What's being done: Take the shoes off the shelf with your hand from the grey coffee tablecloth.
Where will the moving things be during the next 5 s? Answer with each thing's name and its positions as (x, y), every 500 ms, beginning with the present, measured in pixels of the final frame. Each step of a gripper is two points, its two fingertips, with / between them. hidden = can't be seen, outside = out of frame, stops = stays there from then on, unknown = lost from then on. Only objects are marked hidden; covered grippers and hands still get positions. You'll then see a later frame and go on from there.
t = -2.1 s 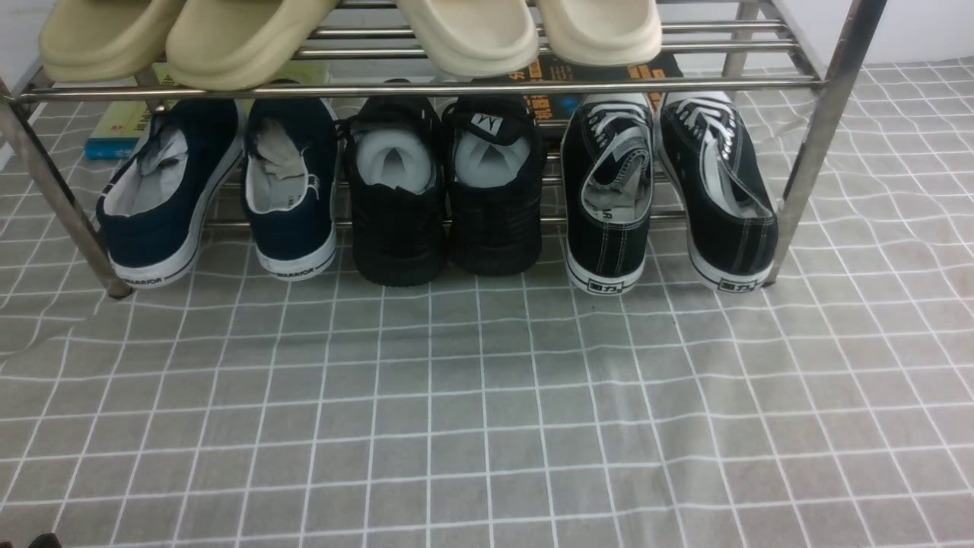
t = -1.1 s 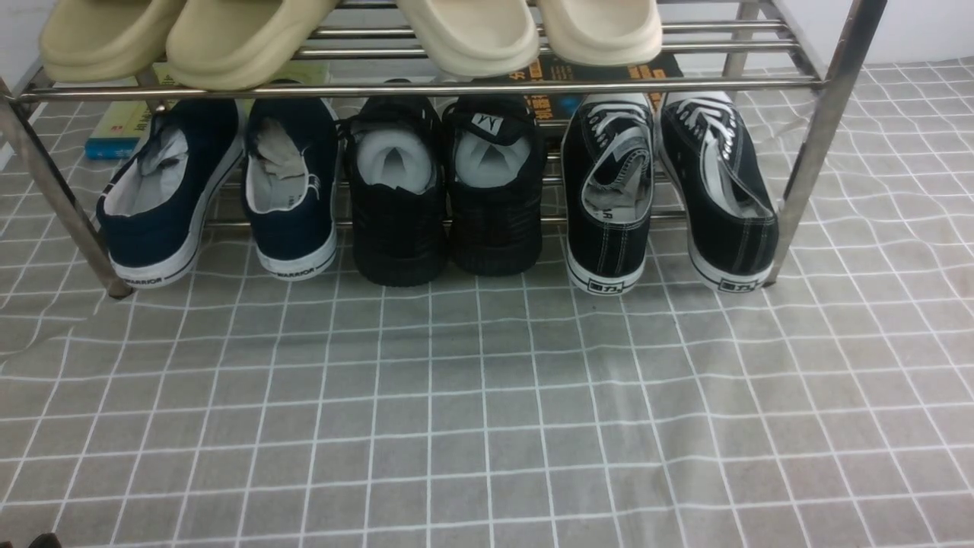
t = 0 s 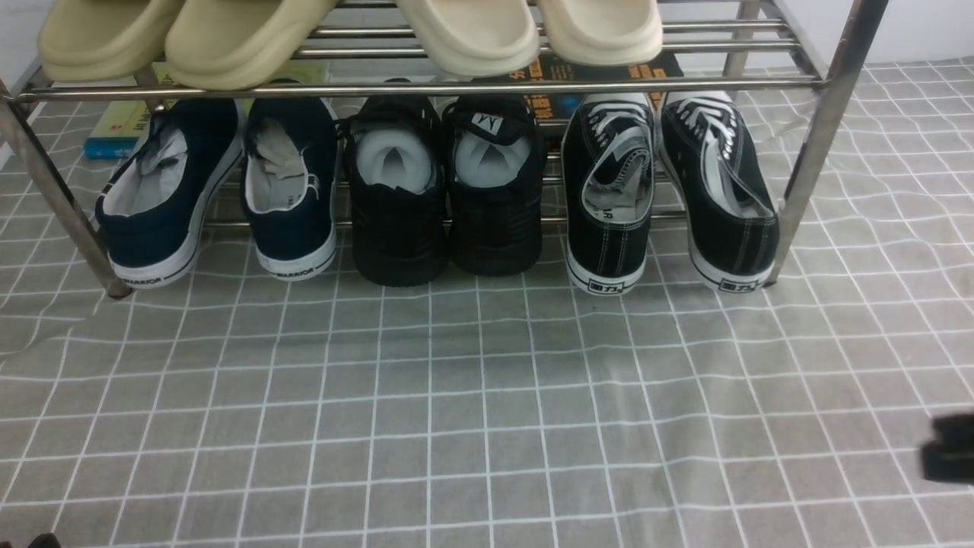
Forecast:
black canvas sneaker with white laces: (607, 192) (607, 192) (607, 192) (629, 204) (651, 215) (664, 285) (659, 386) (644, 413) (633, 417) stops
black canvas sneaker with white laces: (720, 189) (720, 189) (720, 189) (720, 189) (720, 189) (720, 189) (720, 189) (720, 189) (720, 189) (720, 189) (737, 231)
robot's right gripper: (939, 469)/(948, 469) (666, 326)/(697, 317) (573, 225)/(623, 203) (572, 243)/(599, 228) (636, 251)/(639, 249) (664, 371)/(667, 368) (646, 477)/(649, 474) (611, 476)/(625, 463) (682, 350)/(699, 334) (710, 212)/(741, 196) (701, 234)/(716, 226)

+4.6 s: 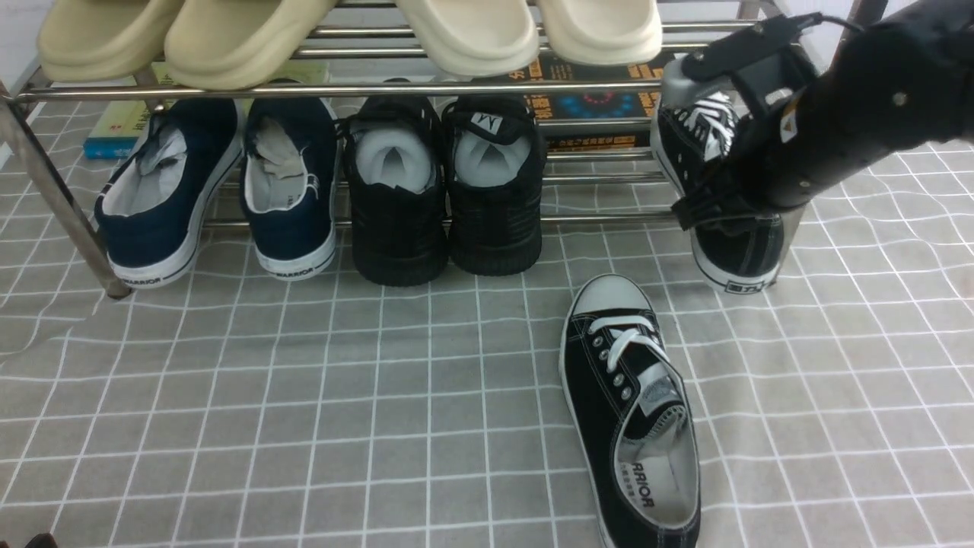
black canvas sneaker with white laces: (720, 189) (745, 252) (787, 358) (762, 371) (744, 390) stops
robot's right gripper: (702, 215)/(742, 195) (718, 233)/(721, 231) (801, 379)/(804, 378) (757, 406)/(761, 404) (708, 404)/(749, 391) outside outside outside outside outside outside

